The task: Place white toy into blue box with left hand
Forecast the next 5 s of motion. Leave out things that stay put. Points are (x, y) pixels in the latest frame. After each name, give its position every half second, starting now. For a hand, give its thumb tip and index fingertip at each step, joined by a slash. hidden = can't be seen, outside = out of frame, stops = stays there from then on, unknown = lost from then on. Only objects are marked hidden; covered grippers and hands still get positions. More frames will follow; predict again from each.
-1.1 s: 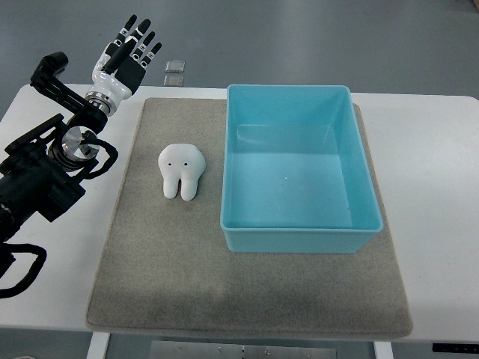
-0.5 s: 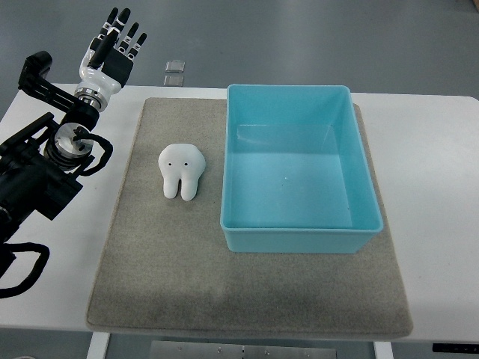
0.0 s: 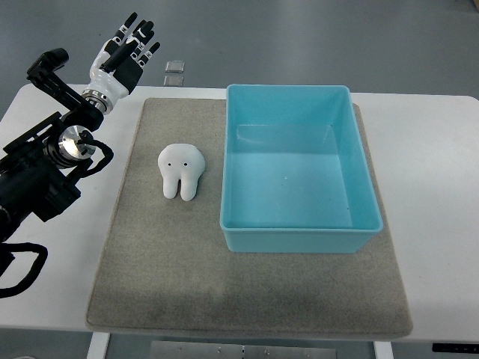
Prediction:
white tooth-shaped plush toy: (181, 169) (181, 169) (181, 169) (181, 169) (181, 169) (181, 169) (181, 169) (181, 168) (181, 163) (188, 136) (212, 101)
black and white robot hand: (151, 24)/(135, 14) (166, 36)/(147, 11) (181, 65)/(174, 24) (187, 115)/(199, 62) (180, 156)/(208, 107) (174, 174)/(210, 129) (178, 183)/(212, 144) (183, 179)/(211, 151) (188, 165)/(202, 150) (196, 137)/(208, 120) (220, 102)/(232, 84)

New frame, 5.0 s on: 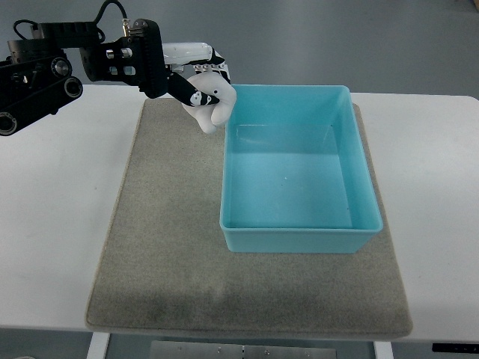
white tooth-shaped plush toy: (210, 100) (247, 121) (270, 144) (281, 160) (288, 162) stops
black and white robot hand: (218, 101)/(231, 83) (255, 122)/(267, 104) (272, 144)/(293, 117) (263, 153)/(296, 109) (244, 121)/(268, 74) (215, 74)/(223, 28) (194, 53)/(193, 23) (172, 33)/(163, 17) (161, 24)/(146, 17) (160, 29)/(143, 24) (157, 31)/(139, 27)

